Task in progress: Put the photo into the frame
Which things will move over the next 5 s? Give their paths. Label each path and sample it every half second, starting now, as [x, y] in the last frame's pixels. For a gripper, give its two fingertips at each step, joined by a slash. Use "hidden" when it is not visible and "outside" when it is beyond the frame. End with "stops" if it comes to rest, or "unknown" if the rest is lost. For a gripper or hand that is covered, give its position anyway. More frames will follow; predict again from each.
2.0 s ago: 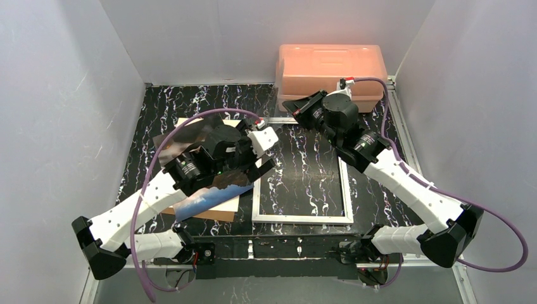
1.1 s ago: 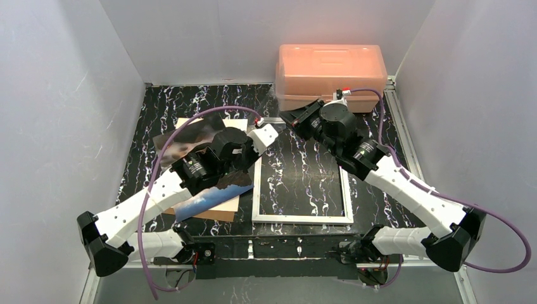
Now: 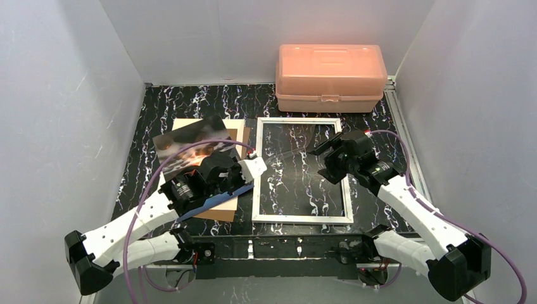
clear plastic sheet: [289, 169] [288, 170] [287, 170] [286, 169] [288, 169] [290, 169] [293, 168] [295, 168] [295, 166] [291, 158] [289, 151]
robot's left gripper: [246, 174]/[246, 174] [246, 176]/[246, 176] [245, 178]/[245, 178] [246, 175]/[253, 196] [236, 165]/[252, 187] [227, 155]/[245, 168] [234, 154]/[251, 165] [236, 157]/[252, 166] [236, 161]/[250, 167] [242, 165]/[251, 168] [243, 164]/[250, 166]
robot's right gripper: [309, 150]/[319, 170] [303, 146]/[310, 165] [297, 148]/[301, 158] [295, 140]/[295, 140] [304, 140]/[304, 140] [318, 140]/[318, 140] [323, 142]/[323, 142] [325, 142]/[325, 142] [323, 145]/[323, 145] [313, 132]/[313, 132] [308, 121]/[308, 121]

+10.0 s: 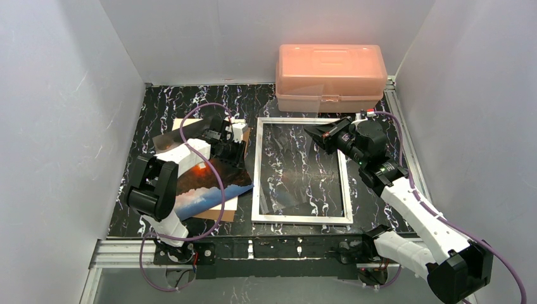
clear plastic sheet: [289, 148] [290, 149] [292, 151] [293, 153] [294, 155] [292, 152] [288, 151] [289, 155] [291, 161] [295, 167] [297, 168]
robot's right gripper: [306, 127]/[306, 127] [304, 127]/[304, 127] [309, 128]/[309, 128] [313, 132]/[313, 132] [312, 134]/[312, 134] [308, 125]/[308, 125] [301, 124]/[301, 124] [311, 133]/[311, 133] [320, 140]/[320, 140] [326, 151]/[326, 151] [328, 144]/[328, 144]

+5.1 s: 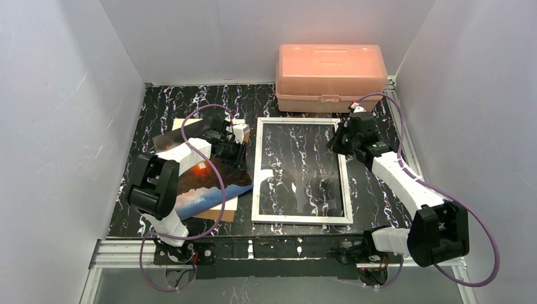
clear plastic sheet: [298, 169] [298, 168] [297, 167] [296, 166] [293, 160] [290, 151] [290, 150] [293, 145] [291, 144] stops
robot's left gripper: [243, 168]/[246, 168] [244, 168]/[246, 168] [244, 168]/[247, 168] [248, 171]/[250, 171] [250, 172]/[253, 172] [251, 172]/[253, 172] [251, 172]/[253, 172] [251, 172]/[252, 172] [252, 168]/[254, 168] [255, 162]/[256, 162] [259, 161]/[260, 161]
robot's right gripper: [328, 145]/[328, 145] [328, 143]/[328, 143] [329, 143]/[329, 143] [326, 144]/[326, 144] [316, 131]/[316, 131] [311, 121]/[311, 121] [310, 124]/[310, 124] [313, 120]/[313, 120] [311, 121]/[311, 121] [312, 121]/[312, 121] [304, 124]/[304, 124]

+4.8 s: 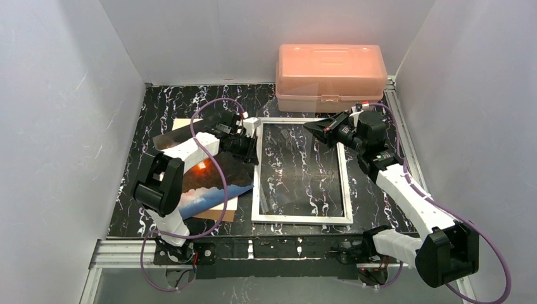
clear plastic sheet: [289, 146] [287, 146] [288, 146] [287, 145] [287, 148] [288, 156] [292, 161] [293, 160] [292, 150] [289, 157] [293, 161]
robot's left gripper: [257, 163]/[258, 163] [259, 160]/[260, 160] [260, 155]/[261, 155] [262, 160]/[264, 160] [254, 155]/[257, 156] [243, 155]/[251, 157] [243, 160]/[252, 161] [245, 162]/[252, 163] [245, 161]/[249, 161] [239, 158]/[243, 157] [239, 158]/[243, 158]
robot's right gripper: [306, 124]/[306, 124] [303, 124]/[303, 124] [303, 124]/[303, 124] [300, 125]/[300, 125] [304, 126]/[304, 126] [308, 133]/[308, 133] [316, 133]/[316, 133] [319, 137]/[319, 137] [311, 113]/[311, 113] [308, 136]/[308, 136] [319, 138]/[319, 138]

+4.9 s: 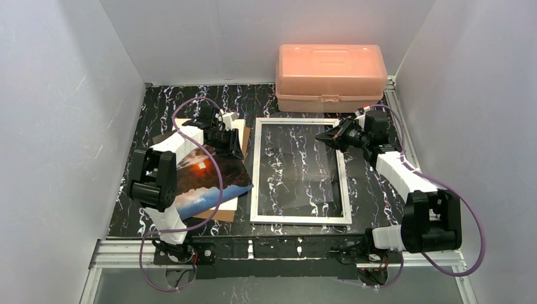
clear plastic sheet: [293, 160] [295, 166] [297, 170] [298, 170] [299, 170] [299, 170] [300, 170] [300, 170] [298, 166] [295, 160] [294, 156]
robot's right gripper: [317, 136]/[317, 136] [321, 149]/[321, 149] [325, 158]/[325, 158] [328, 156]/[328, 156] [328, 151]/[328, 151] [330, 150]/[330, 150] [331, 151]/[331, 151] [331, 154]/[331, 154] [329, 143]/[329, 143] [324, 140]/[324, 140] [322, 135]/[322, 135]

